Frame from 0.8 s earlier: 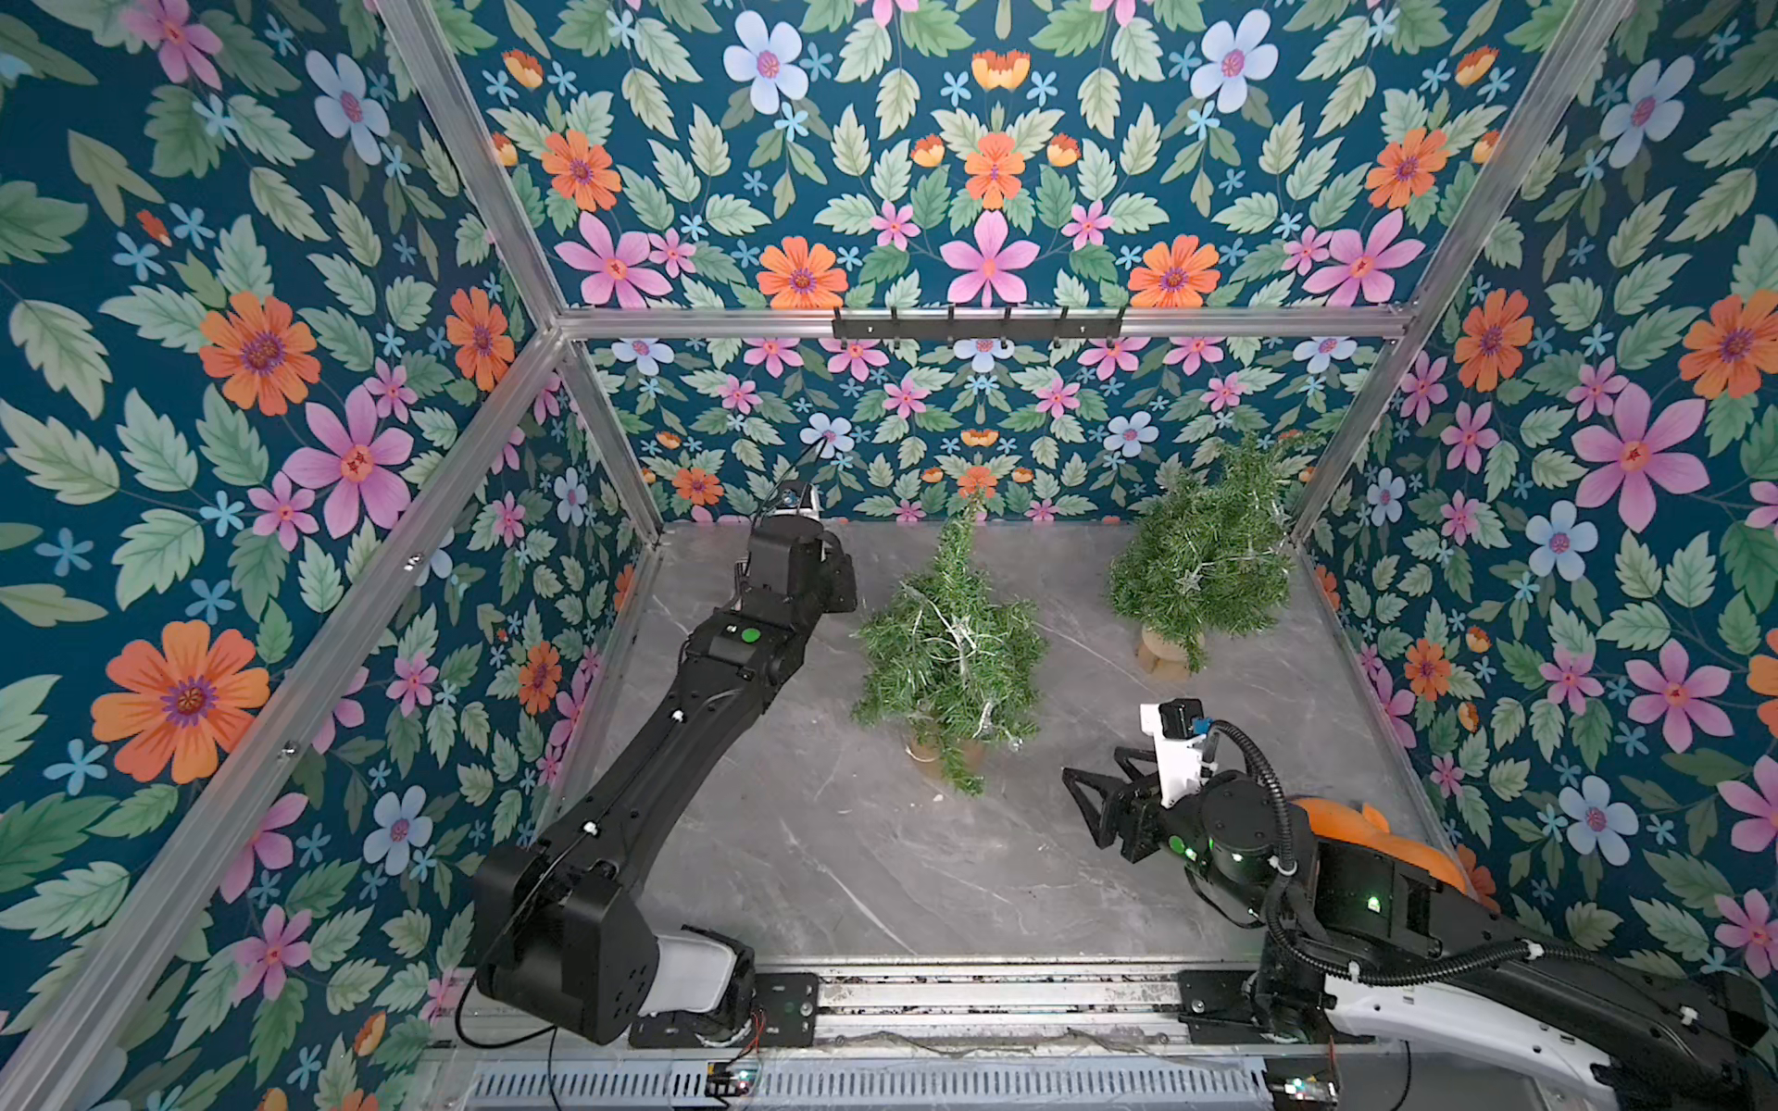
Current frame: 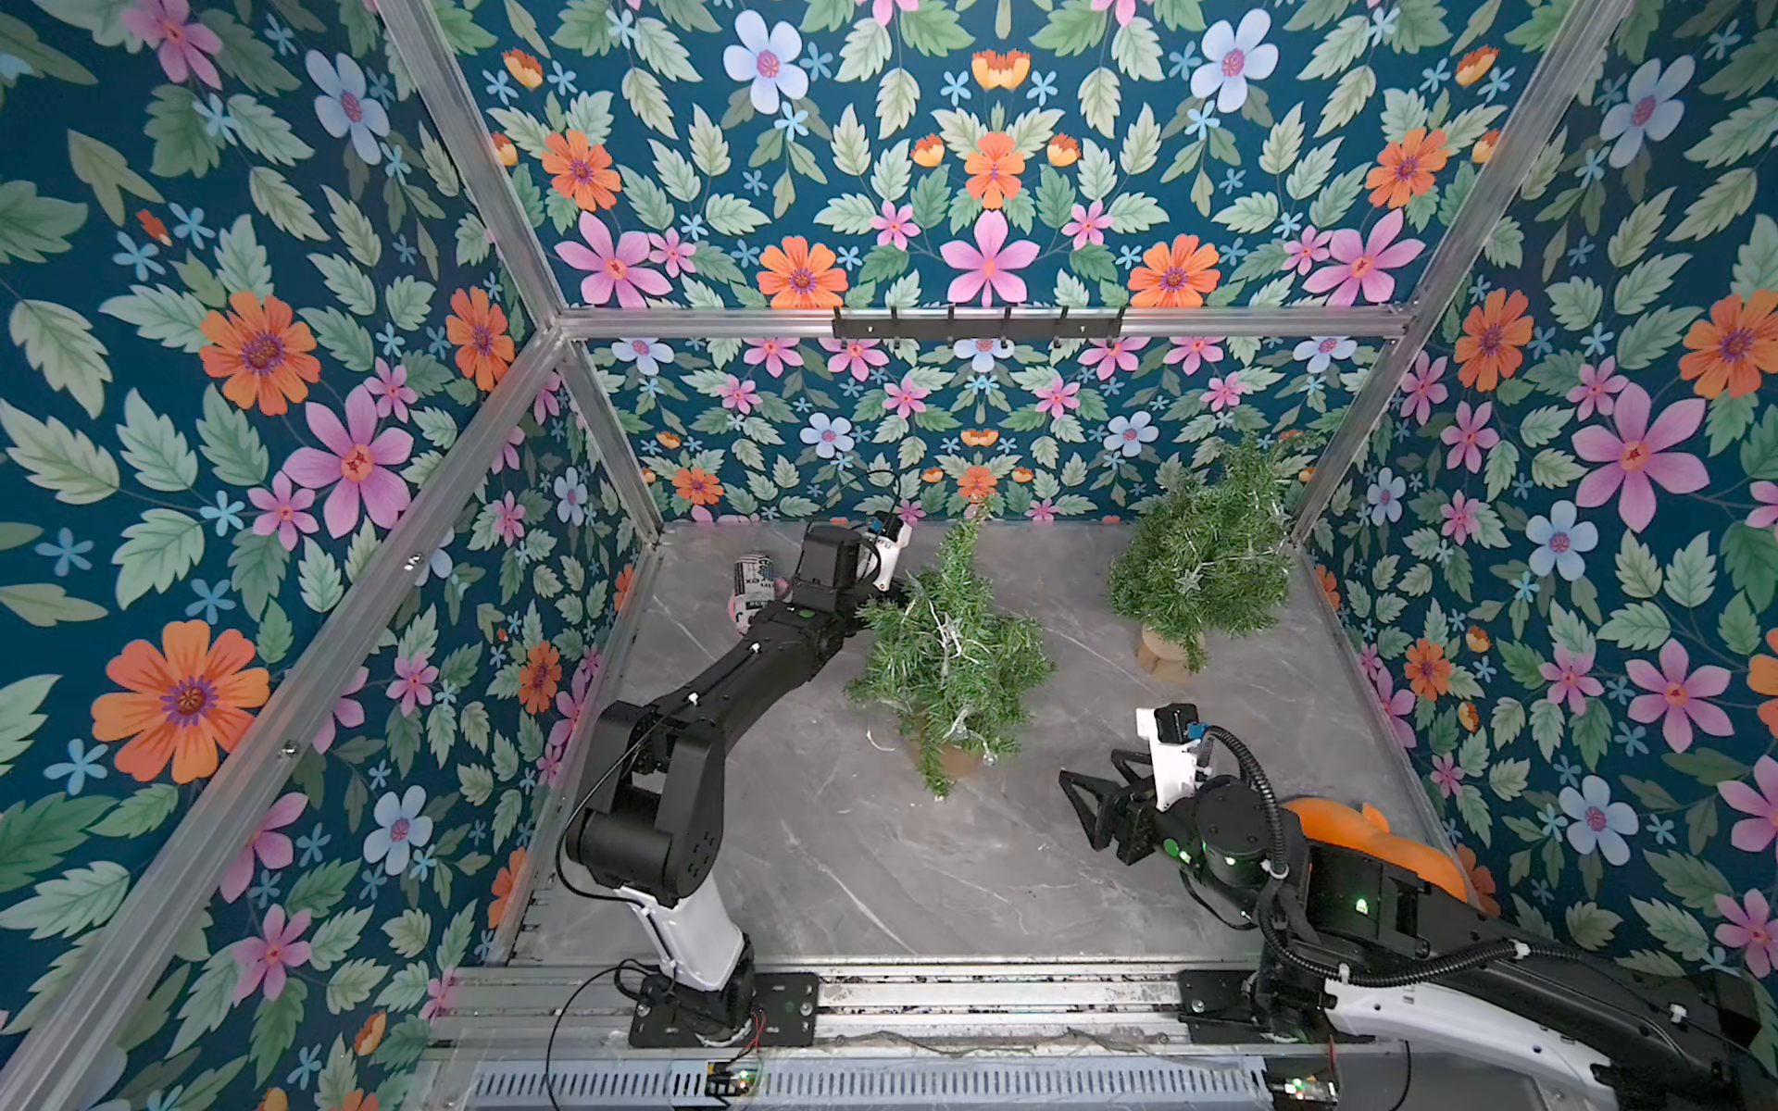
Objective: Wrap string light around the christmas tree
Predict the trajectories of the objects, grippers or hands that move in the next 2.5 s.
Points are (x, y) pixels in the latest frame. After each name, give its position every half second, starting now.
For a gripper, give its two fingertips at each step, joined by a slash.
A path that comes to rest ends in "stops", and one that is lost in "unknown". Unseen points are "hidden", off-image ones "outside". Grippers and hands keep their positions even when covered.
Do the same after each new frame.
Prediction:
robot's left gripper: (914, 589)/(924, 593) (890, 586)/(934, 600) (795, 556)/(866, 564) (698, 650)/(777, 635) (672, 731)/(743, 706) (679, 702)/(748, 683)
robot's right gripper: (1060, 779)/(1108, 759) (1059, 777)/(1106, 758) (1075, 761)/(1125, 744) (1134, 713)/(1220, 696) (1224, 718)/(1301, 738) (1189, 684)/(1260, 694)

